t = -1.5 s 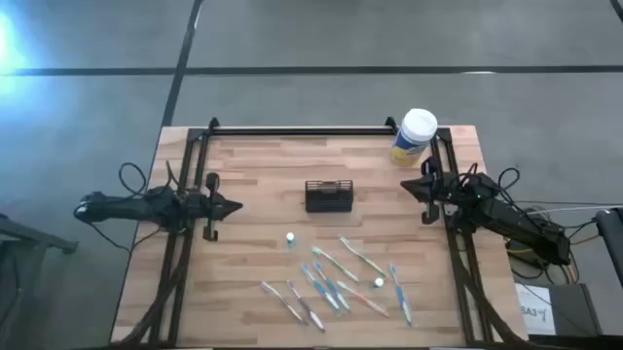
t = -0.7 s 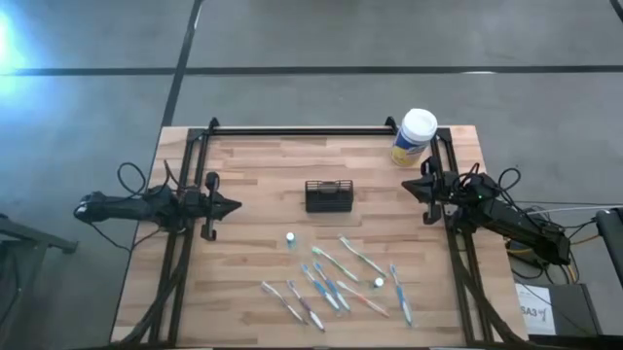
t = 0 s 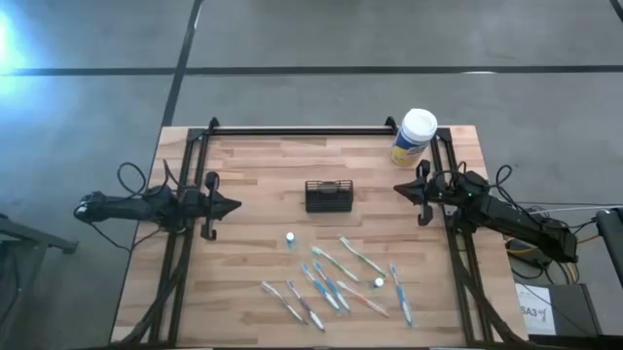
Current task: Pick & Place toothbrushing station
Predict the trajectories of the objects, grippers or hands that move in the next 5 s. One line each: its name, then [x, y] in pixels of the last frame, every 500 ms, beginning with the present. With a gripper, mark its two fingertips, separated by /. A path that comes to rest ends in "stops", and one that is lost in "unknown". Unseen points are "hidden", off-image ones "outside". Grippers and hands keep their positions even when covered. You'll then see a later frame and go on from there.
robot's right gripper: [393, 188]/[393, 188] [398, 184]/[398, 184] [405, 175]/[405, 171] [403, 209]/[400, 199] [390, 260]/[386, 248] [380, 284]/[375, 273] [379, 287]/[374, 275] [381, 289]/[376, 277] [379, 291]/[374, 279] stops

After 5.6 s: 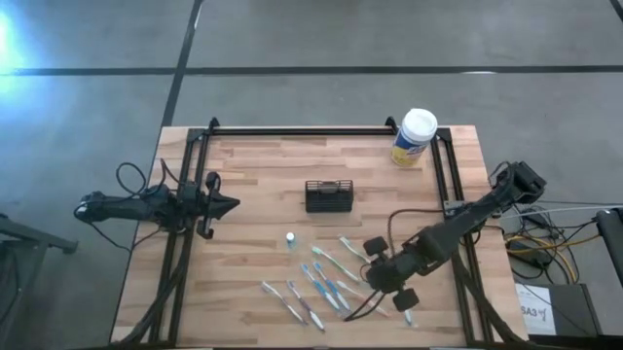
teal toothpaste tube with white cap: hidden hidden [377, 228] [361, 200] [338, 189] [326, 191] hidden hidden hidden hidden hidden
robot's right gripper: [373, 287]/[370, 281] [380, 263]/[378, 256] [387, 227]/[386, 221] [364, 201]/[364, 195] [338, 187]/[339, 182] [326, 190]/[328, 184] [326, 193]/[328, 188] [321, 199]/[323, 194] [319, 201]/[320, 196] stops

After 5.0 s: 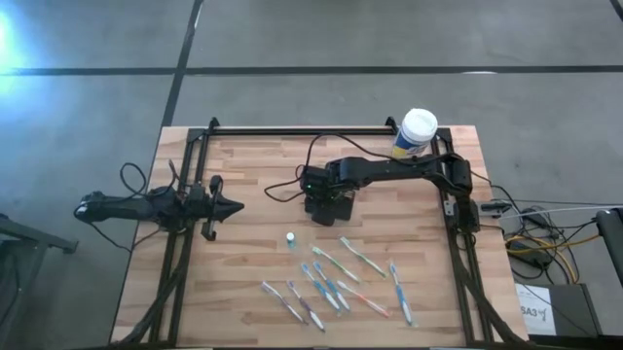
robot's left gripper: [243, 207]/[243, 208] [243, 207]/[243, 208] [246, 202]/[246, 202] [254, 196]/[254, 197] [276, 183]/[276, 183] [299, 190]/[299, 190] [306, 201]/[306, 201] [308, 206]/[308, 206] [308, 214]/[308, 214] [308, 212]/[308, 213] [292, 203]/[292, 203]
robot's right gripper: [320, 205]/[322, 197] [322, 200]/[324, 192] [329, 204]/[329, 197] [344, 215]/[344, 215] [339, 233]/[339, 233] [339, 232]/[339, 231] [347, 219]/[347, 218] [347, 213]/[347, 213] [350, 216]/[351, 215] [349, 219]/[349, 219] [346, 229]/[346, 228]

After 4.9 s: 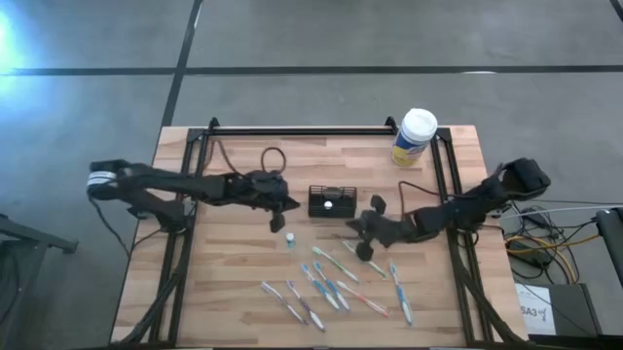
teal toothpaste tube with white cap: [290, 240] [290, 240] [290, 240] hidden hidden [290, 240] [290, 240] [306, 225] [321, 209] [345, 192] [344, 192]
robot's left gripper: [298, 204]/[298, 205] [266, 205]/[266, 205] [259, 209]/[259, 210] stops
robot's right gripper: [346, 225]/[346, 225] [347, 230]/[347, 230] [316, 244]/[314, 235] [294, 247]/[287, 232] [291, 246]/[284, 233] [292, 248]/[285, 236] [290, 243]/[287, 238] [289, 242]/[286, 237] [328, 205]/[327, 199] [353, 187]/[355, 182] [337, 197]/[338, 191]

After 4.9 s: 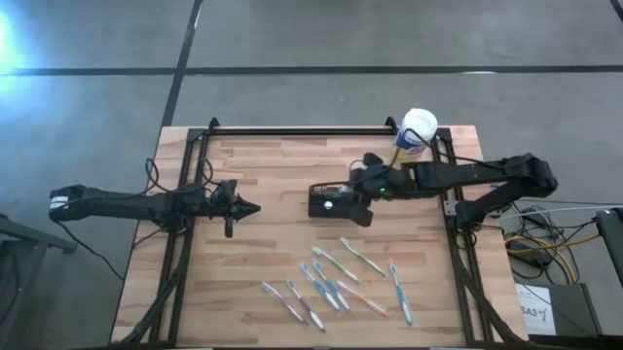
teal toothpaste tube with white cap: [344, 192] hidden hidden hidden hidden hidden hidden hidden [337, 203] stops
robot's right gripper: [341, 193]/[342, 188] [334, 201]/[335, 196] [333, 204]/[333, 199] [333, 204]/[333, 199] [333, 205]/[334, 201] [334, 205]/[335, 200] [336, 203]/[337, 198] [332, 204]/[334, 195] [336, 200]/[339, 190] [356, 204]/[356, 196] [380, 206]/[380, 205]

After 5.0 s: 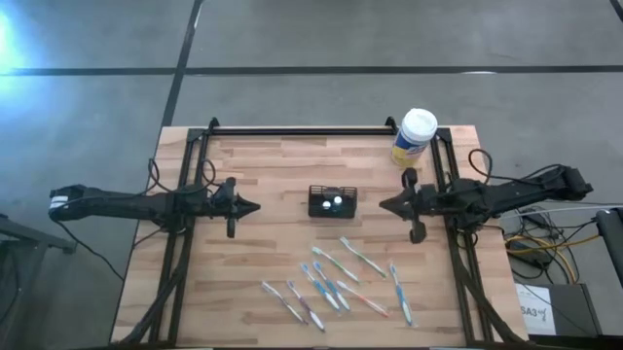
robot's right gripper: [380, 206]/[380, 205] [389, 211]/[389, 211] [390, 213]/[390, 213] [388, 213]/[388, 213] [379, 204]/[379, 204] [363, 218]/[363, 218] [358, 249]/[358, 248] [353, 262]/[358, 252] [358, 260]/[363, 248] [354, 258]/[356, 252] [356, 255]/[356, 253]

